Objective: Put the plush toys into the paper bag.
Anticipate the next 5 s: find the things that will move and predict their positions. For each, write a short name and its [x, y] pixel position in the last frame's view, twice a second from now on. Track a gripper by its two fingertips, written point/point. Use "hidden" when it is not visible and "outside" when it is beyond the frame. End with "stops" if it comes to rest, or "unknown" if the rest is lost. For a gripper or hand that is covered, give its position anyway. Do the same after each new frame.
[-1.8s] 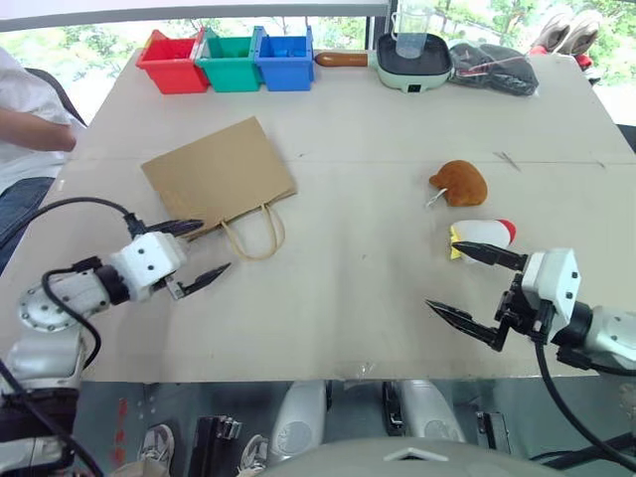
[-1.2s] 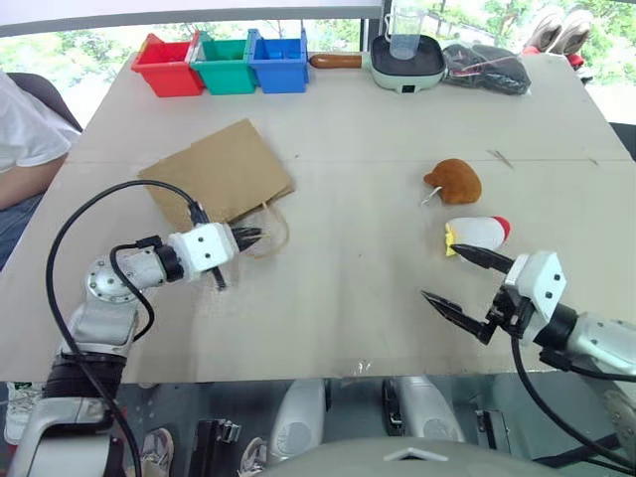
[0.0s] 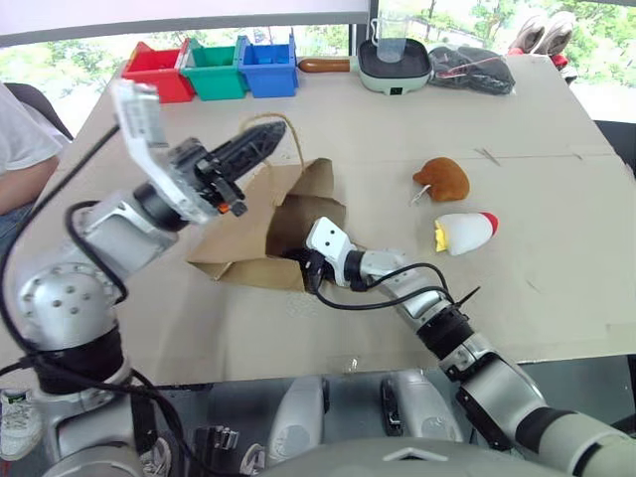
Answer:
brown paper bag: [268, 227] [274, 235] [272, 231] [275, 228] [280, 228] [284, 228] [288, 227] [288, 225] [284, 224] [266, 219] [266, 220]
white, red and yellow plush toy: [474, 236] [474, 236] [474, 236] [478, 230] [418, 229] [357, 229] [308, 229] [306, 230] [301, 229] [282, 229] hidden
brown plush toy: [452, 180] [452, 180] [452, 180] [452, 180] [452, 180] [452, 180] [452, 180] [454, 181] [412, 199] [313, 226] [319, 236]
left gripper: [284, 122]/[285, 127] [265, 160]/[267, 164] [289, 155]/[291, 160] [301, 154]/[303, 158] [305, 155]/[307, 159] [309, 156]/[310, 160] [305, 156]/[306, 160] [302, 145]/[303, 149] [306, 139]/[308, 143] [320, 132]/[322, 137] [297, 152]/[299, 156]
right gripper: [283, 252]/[281, 257] [289, 249]/[288, 257] [392, 198]/[361, 238] [471, 218]/[458, 241] [419, 211]/[409, 245] [367, 204]/[361, 250] [339, 197]/[334, 250] [415, 175]/[410, 205] [410, 185]/[401, 203] [311, 205]/[303, 242] [349, 204]/[334, 247]

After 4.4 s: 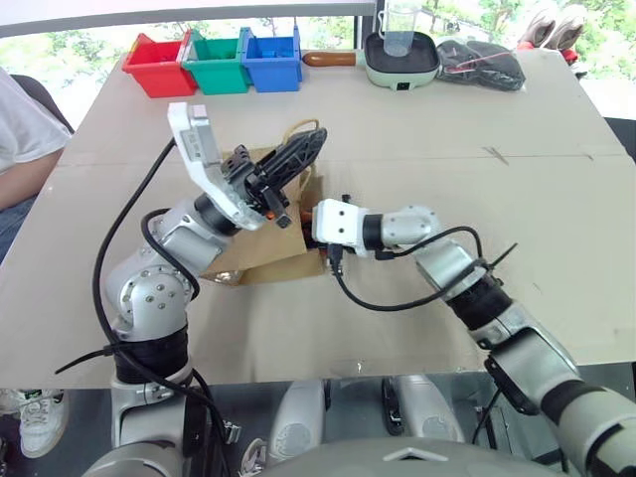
brown paper bag: [266, 219] [266, 220] [264, 221] [265, 228] [276, 232] [315, 208] [298, 184] [244, 161] [267, 177] [270, 222] [250, 234]
white, red and yellow plush toy: [282, 229] hidden hidden [273, 241] [275, 241] [306, 211] [292, 189] [248, 173] hidden hidden hidden
brown plush toy: [312, 225] [318, 234] [319, 244] [312, 260] [300, 269] [314, 205] [295, 168] [254, 149] [288, 172] [296, 207] [270, 211]
left gripper: [325, 128]/[327, 133] [301, 148]/[303, 152] [276, 155]/[278, 160] [254, 147]/[257, 152] [243, 139]/[247, 144] [243, 123]/[247, 128] [232, 98]/[235, 103] [212, 66]/[216, 72] [225, 33]/[230, 40] [247, 82]/[252, 89] [237, 109]/[242, 116]
right gripper: [303, 206]/[297, 241] [341, 204]/[328, 246] [376, 220]/[355, 252] [373, 255]/[357, 269] [356, 260]/[353, 265] [379, 150]/[375, 155] [405, 101]/[400, 105] [433, 93]/[427, 97] [420, 156]/[405, 168] [433, 191]/[415, 211] [403, 227]/[390, 238]

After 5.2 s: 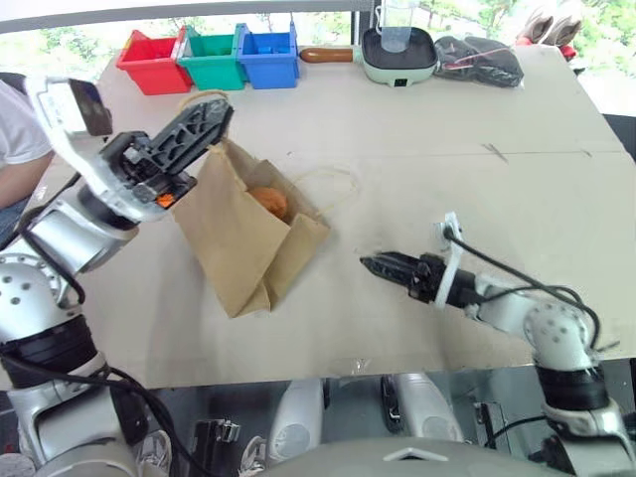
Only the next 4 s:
brown paper bag: [248, 229] [252, 251] [279, 240] [306, 219] [308, 219] [314, 216] [323, 207] [341, 205] [370, 213]
white, red and yellow plush toy: hidden [260, 250] [283, 238] [323, 229] [324, 229] hidden hidden hidden hidden
brown plush toy: [264, 207] [264, 227] [282, 216] [323, 202] [325, 202] [320, 201] [322, 196] hidden hidden
left gripper: [227, 99]/[233, 107] [222, 120]/[229, 127] [219, 111]/[225, 118] [263, 129]/[265, 134] [226, 179]/[242, 206] [266, 241]/[294, 277] [279, 227]/[320, 241] [300, 221]/[313, 225] [316, 210]/[326, 222]
right gripper: [370, 255]/[360, 259] [341, 202]/[334, 205] [343, 181]/[338, 184] [357, 181]/[352, 185] [416, 220]/[401, 265] [325, 242]/[320, 249] [326, 261]/[323, 268] [434, 239]/[414, 274] [515, 226]/[480, 275]

